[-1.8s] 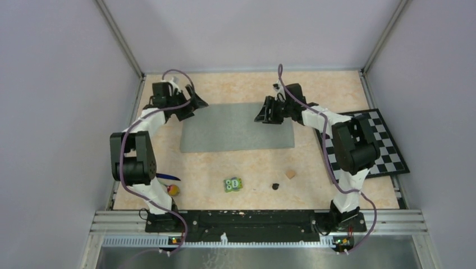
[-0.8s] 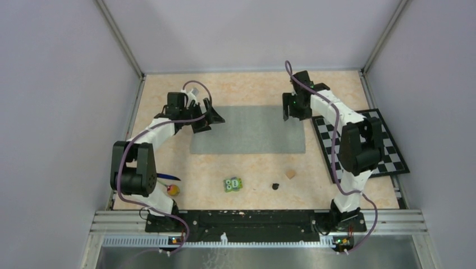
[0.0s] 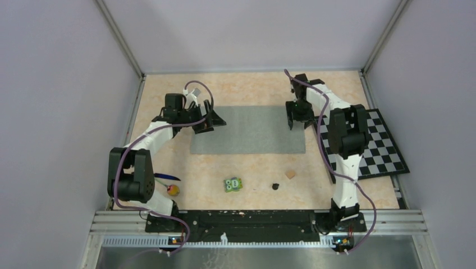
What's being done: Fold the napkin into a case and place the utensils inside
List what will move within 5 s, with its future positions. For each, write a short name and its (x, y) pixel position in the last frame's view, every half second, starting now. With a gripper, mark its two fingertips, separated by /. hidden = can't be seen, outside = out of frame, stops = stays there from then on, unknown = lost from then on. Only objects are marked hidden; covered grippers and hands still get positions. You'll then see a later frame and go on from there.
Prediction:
grey cloth napkin: (248, 130) (250, 130) (251, 129) (254, 129) (266, 128) (254, 131) (240, 133) (229, 136) (227, 135) stops
robot's left gripper: (214, 128)/(225, 123) (213, 128)/(223, 122) (209, 128)/(220, 122) (209, 137)/(220, 127) (227, 144)/(239, 136) (196, 119)/(207, 111) (188, 121)/(201, 115) (192, 133)/(203, 125) (199, 152)/(206, 145) (201, 151)/(206, 146) (195, 148)/(205, 140)
robot's right gripper: (292, 129)/(305, 129) (293, 132)/(305, 131) (297, 129)/(297, 129) (298, 118)/(299, 118) (308, 112)/(308, 112) (274, 114)/(274, 114) (234, 129)/(235, 129) (230, 129)/(231, 129) (228, 128)/(228, 128) (219, 127)/(219, 127) (222, 129)/(232, 128)

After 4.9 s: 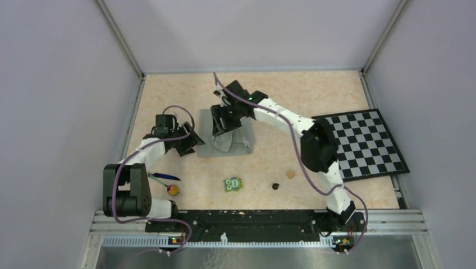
grey cloth napkin: (225, 133) (225, 132) (231, 140) stops
robot's left gripper: (195, 150)/(205, 143) (207, 143)/(214, 138) (213, 153)/(223, 149) (223, 125)/(235, 131) (223, 133)/(233, 140) (219, 138)/(229, 145) (213, 130)/(216, 130) (190, 137)/(202, 129) (217, 141)/(229, 138) (210, 153)/(222, 145) (203, 132)/(217, 128)
robot's right gripper: (215, 134)/(225, 131) (243, 129)/(247, 129) (250, 153)/(253, 153) (251, 152)/(254, 152) (251, 152)/(253, 152) (251, 153)/(254, 153) (252, 155)/(254, 155) (251, 153)/(254, 153) (246, 154)/(251, 154) (246, 147)/(256, 147) (223, 155)/(234, 157)

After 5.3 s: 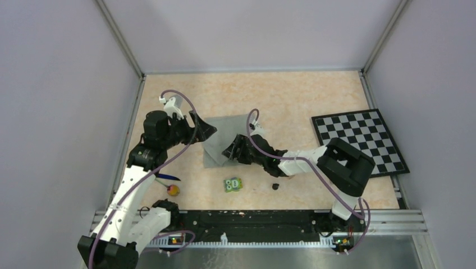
robot's left gripper: (201, 131)/(215, 128) (200, 132)/(215, 129) (196, 128)/(211, 126) (206, 128)/(221, 124) (220, 139)/(232, 135) (228, 147)/(239, 141) (226, 142)/(240, 138) (207, 168)/(213, 164) (210, 165)/(215, 161) (212, 164)/(215, 162) (214, 163)/(215, 163)
robot's right gripper: (223, 152)/(234, 155) (217, 157)/(219, 158) (207, 163)/(211, 168) (232, 151)/(239, 152) (248, 157)/(248, 157) (259, 132)/(260, 132) (263, 131)/(273, 130) (264, 151)/(271, 155) (265, 151)/(273, 156) (262, 150)/(273, 156) (266, 161)/(274, 166)

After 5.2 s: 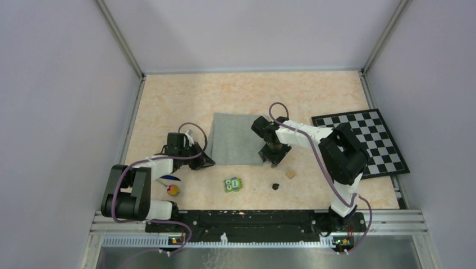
robot's left gripper: (214, 163)/(214, 163) (214, 163)/(214, 163) (214, 163)/(214, 163) (215, 148)/(215, 148) (211, 144)/(211, 144) (208, 150)/(208, 150) (206, 154)/(206, 154) (205, 156)/(205, 156) (205, 156)/(205, 156) (203, 149)/(205, 148) (201, 153)/(204, 151)
robot's right gripper: (266, 161)/(273, 166) (267, 160)/(273, 165) (268, 161)/(268, 161) (268, 157)/(268, 157) (258, 150)/(258, 150) (255, 155)/(257, 156) (241, 144)/(252, 146) (212, 130)/(219, 129) (217, 121)/(222, 122) (215, 121)/(221, 122) (207, 136)/(208, 136)

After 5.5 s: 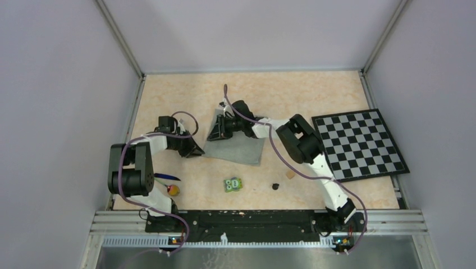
robot's left gripper: (203, 154)/(204, 153) (203, 153)/(203, 153) (198, 153)/(204, 149) (211, 134)/(215, 132) (214, 144)/(218, 143) (214, 144)/(221, 141) (211, 150)/(220, 145) (214, 147)/(223, 143) (214, 148)/(223, 143) (214, 143)/(227, 139) (210, 157)/(218, 153)
robot's right gripper: (207, 139)/(209, 140) (207, 117)/(210, 118) (219, 97)/(225, 100) (227, 126)/(233, 127) (243, 159)/(247, 161) (235, 148)/(241, 149) (246, 159)/(253, 160) (244, 122)/(252, 124) (260, 116)/(268, 118) (261, 127)/(270, 127) (251, 156)/(254, 156)

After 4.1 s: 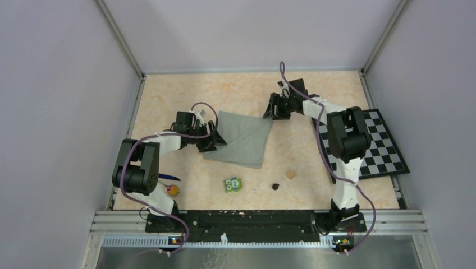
grey cloth napkin: (238, 140) (240, 143) (242, 143) (244, 143) (246, 144) stops
robot's left gripper: (217, 149)/(227, 144) (209, 144)/(222, 139) (212, 157)/(219, 154) (220, 161)/(226, 158) (217, 167)/(222, 164) (218, 168)/(221, 167) (218, 168)/(222, 166) (217, 169)/(223, 166) (217, 169)/(222, 167) stops
robot's right gripper: (264, 117)/(273, 118) (258, 146)/(267, 147) (253, 157)/(255, 157) (266, 158)/(274, 158) (271, 162)/(277, 163) (273, 164)/(279, 165) (274, 164)/(278, 165) (275, 162)/(277, 163) (275, 162)/(276, 162) (262, 153)/(262, 153) (235, 135)/(235, 135)

